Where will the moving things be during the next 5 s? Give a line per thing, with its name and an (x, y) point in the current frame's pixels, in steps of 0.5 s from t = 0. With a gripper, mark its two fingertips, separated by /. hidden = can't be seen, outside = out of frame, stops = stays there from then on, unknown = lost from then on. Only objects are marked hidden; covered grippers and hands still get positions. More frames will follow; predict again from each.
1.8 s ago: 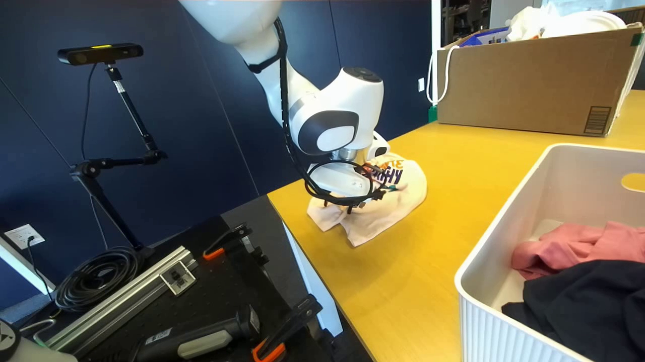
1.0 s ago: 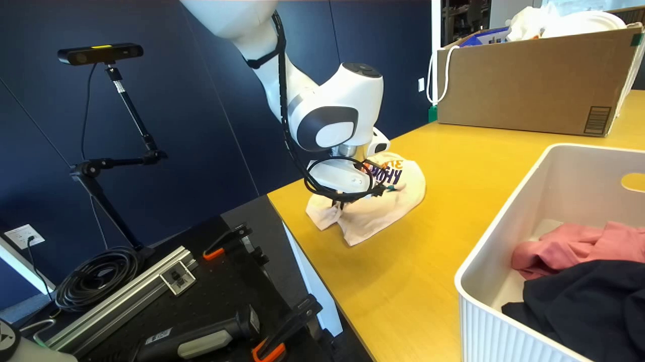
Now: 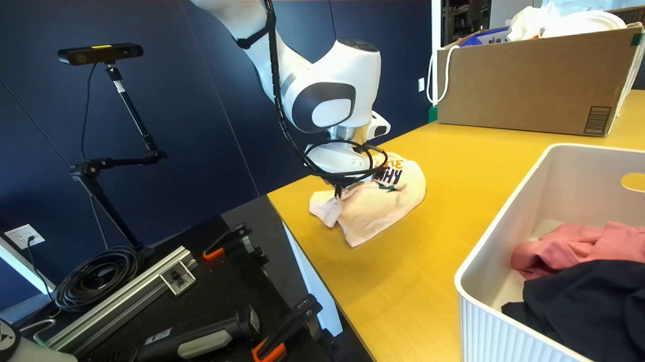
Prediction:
gripper: (339, 196)/(338, 196) (326, 178)/(325, 178) (310, 166)/(309, 166) (313, 164)/(313, 164) (313, 166)/(309, 167) (328, 169)/(307, 170) (345, 183)/(313, 184) (363, 206)/(328, 205) (371, 223)/(337, 220) (377, 226)/(343, 223) (386, 247)/(349, 240)

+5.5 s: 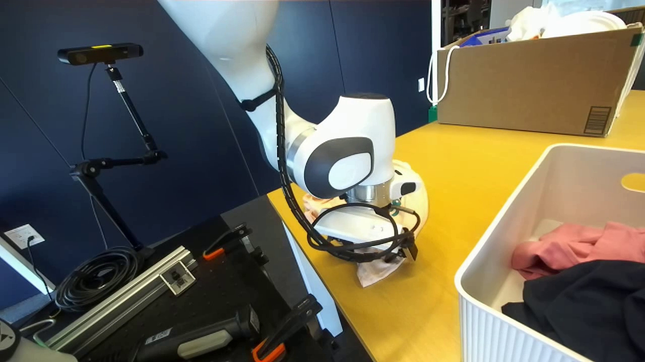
gripper: (391, 270)/(351, 259) (389, 285)/(347, 272) (413, 241)/(369, 233) (411, 172)/(372, 173) (386, 160)/(354, 163) (380, 164)/(350, 167) (376, 164)/(347, 168) (376, 153)/(348, 158) (376, 158)/(348, 163) (369, 164)/(353, 167) (362, 169)/(361, 169)

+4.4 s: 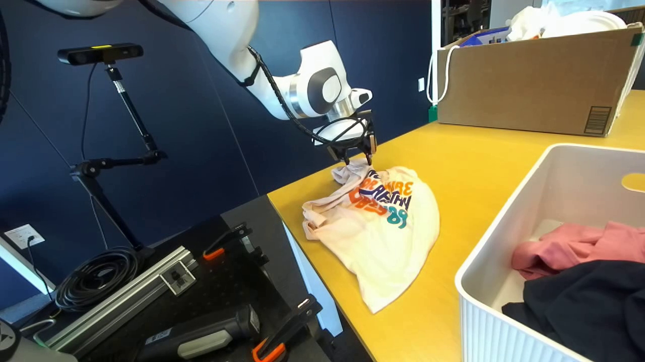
gripper: (371, 163)/(351, 166) (363, 168)/(359, 168) (358, 163)/(358, 163) (341, 146)/(341, 146) (321, 146)/(320, 146) (325, 152)/(312, 154) (366, 152)/(336, 156) (399, 157)/(367, 161) (417, 158)/(385, 162) (424, 165)/(393, 169) (428, 168)/(396, 173)

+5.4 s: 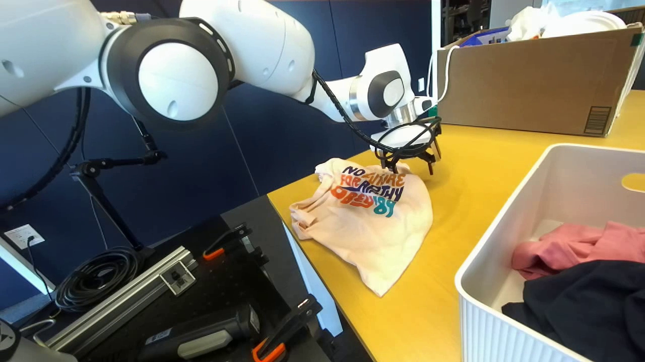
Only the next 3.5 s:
peach printed T-shirt: (368, 216) (372, 219) (378, 223) (387, 228) (393, 231) stops
gripper: (431, 174)/(399, 178) (447, 180)/(413, 183) (469, 188)/(432, 190) (494, 206)/(451, 205) (516, 191)/(470, 194) (510, 154)/(463, 159) (450, 143)/(410, 144) (394, 164)/(365, 156)

